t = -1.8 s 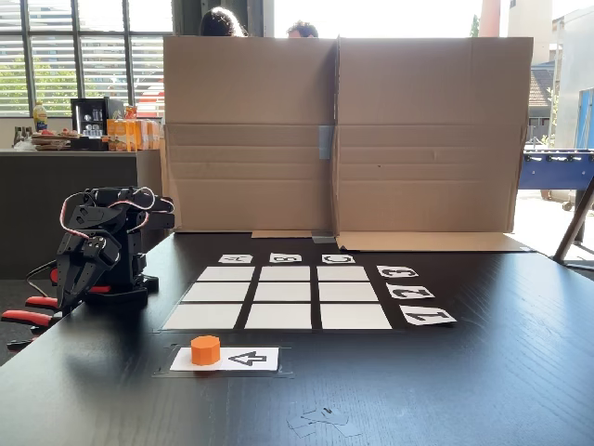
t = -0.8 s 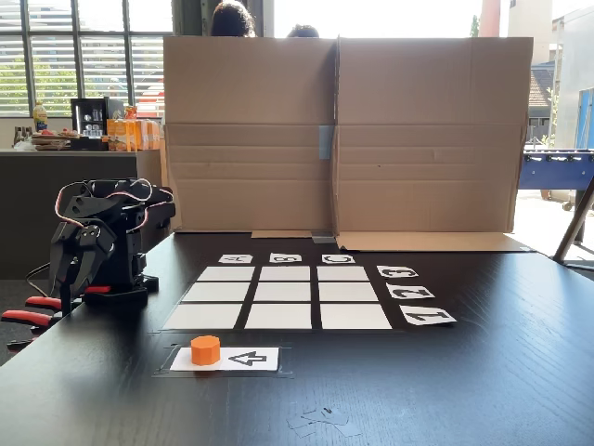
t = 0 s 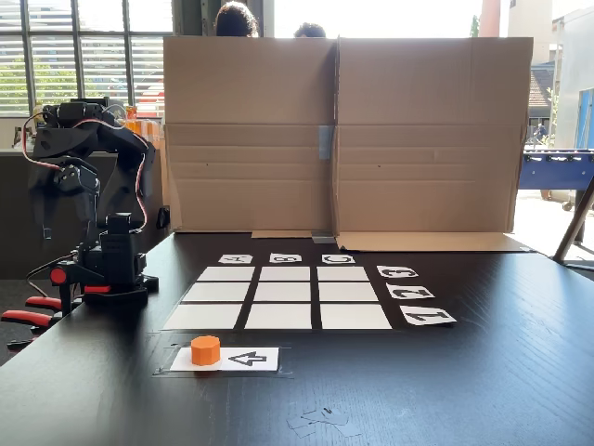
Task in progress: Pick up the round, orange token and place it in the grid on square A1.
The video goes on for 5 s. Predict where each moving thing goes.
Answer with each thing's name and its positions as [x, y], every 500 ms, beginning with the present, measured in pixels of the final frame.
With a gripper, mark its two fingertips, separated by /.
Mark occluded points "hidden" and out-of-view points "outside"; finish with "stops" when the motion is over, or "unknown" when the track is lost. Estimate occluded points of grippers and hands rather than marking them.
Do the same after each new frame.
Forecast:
orange token: [205, 350] [205, 350] [205, 350] [205, 350] [205, 350] [205, 350] [205, 350] [205, 350] [205, 350] [205, 344] [204, 334]
black robot gripper: [47, 239]/[89, 249] [97, 243]/[148, 242] [140, 288]/[199, 278] [166, 320]/[227, 306] [172, 338]/[234, 324] [174, 348]/[235, 334] [176, 356]/[236, 342] [180, 359]/[234, 347] [184, 362]/[232, 352] [186, 357]/[229, 349] [187, 347]/[225, 340]

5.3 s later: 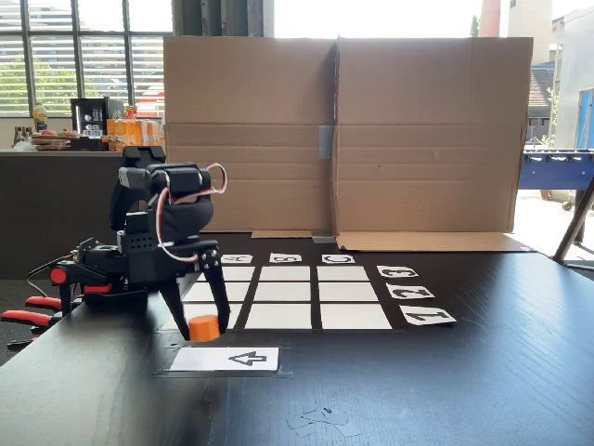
orange token: [203, 328] [179, 267] [166, 252] [180, 272] [195, 292] [203, 302] [203, 307] stops
black robot gripper: [187, 341]/[223, 334] [163, 279]/[198, 273] [151, 262]/[183, 256] [168, 283]/[196, 276] [184, 303]/[210, 296] [192, 313]/[217, 306] [191, 317]/[218, 309] [193, 321]/[227, 309] [194, 308]/[237, 292] [165, 264]/[206, 251] [115, 247]/[144, 240]

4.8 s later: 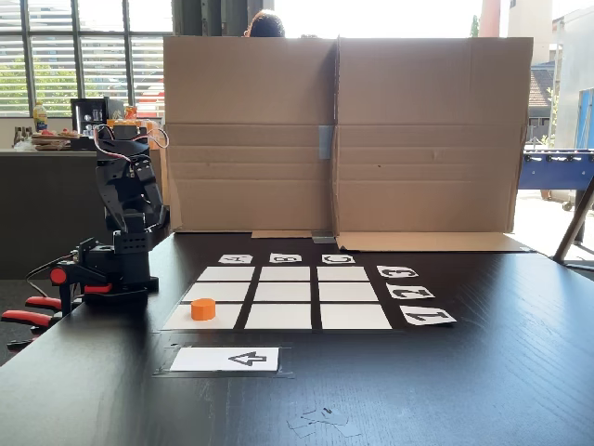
black robot gripper: [126, 233]/[160, 224] [99, 269]/[120, 264] [72, 304]/[79, 304] [65, 312]/[69, 313] stops

